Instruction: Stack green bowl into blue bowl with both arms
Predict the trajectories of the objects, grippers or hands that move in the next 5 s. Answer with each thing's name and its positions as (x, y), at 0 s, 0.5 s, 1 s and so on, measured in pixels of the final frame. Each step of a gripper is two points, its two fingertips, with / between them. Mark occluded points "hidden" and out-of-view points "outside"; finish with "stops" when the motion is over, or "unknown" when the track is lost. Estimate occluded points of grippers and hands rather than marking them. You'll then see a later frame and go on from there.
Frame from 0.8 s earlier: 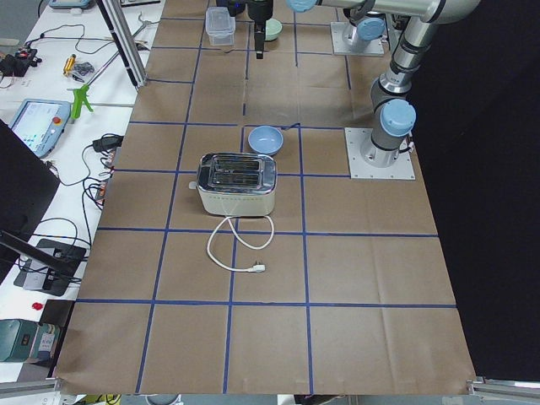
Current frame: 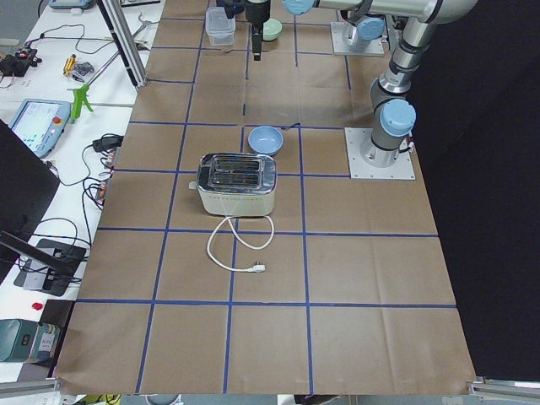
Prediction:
blue bowl: (265, 140) (265, 140) (265, 140) (265, 140) (265, 139) (260, 127) (251, 106) (242, 84) (243, 79) stops
right gripper: (257, 61)/(257, 56) (257, 66)/(257, 61) (260, 92)/(260, 87) (265, 130)/(265, 125) (265, 131)/(265, 127) (260, 117)/(260, 115) (252, 96)/(252, 94) (244, 75)/(244, 73) (246, 70)/(246, 67) (248, 67)/(248, 64) (249, 64)/(249, 60)
left gripper: outside outside outside outside (273, 12)/(273, 8) (273, 14)/(273, 11) (272, 19)/(272, 15) (272, 23)/(272, 20) (272, 21)/(272, 19) (269, 16)/(269, 13) (262, 9)/(262, 7)

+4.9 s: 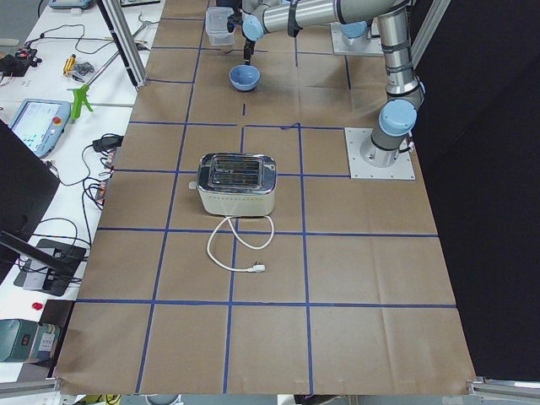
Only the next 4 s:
green bowl: hidden hidden (243, 22) (242, 43) (243, 62) (245, 70) stops
right gripper: (247, 65)/(247, 61) (258, 61)/(258, 56) stops
left gripper: (264, 9)/(264, 7) (254, 9)/(254, 6) (246, 15)/(246, 12) (246, 37)/(246, 34) (247, 55)/(247, 51) (248, 61)/(248, 57) (242, 58)/(242, 54) (237, 41)/(237, 37) (234, 18)/(234, 13)

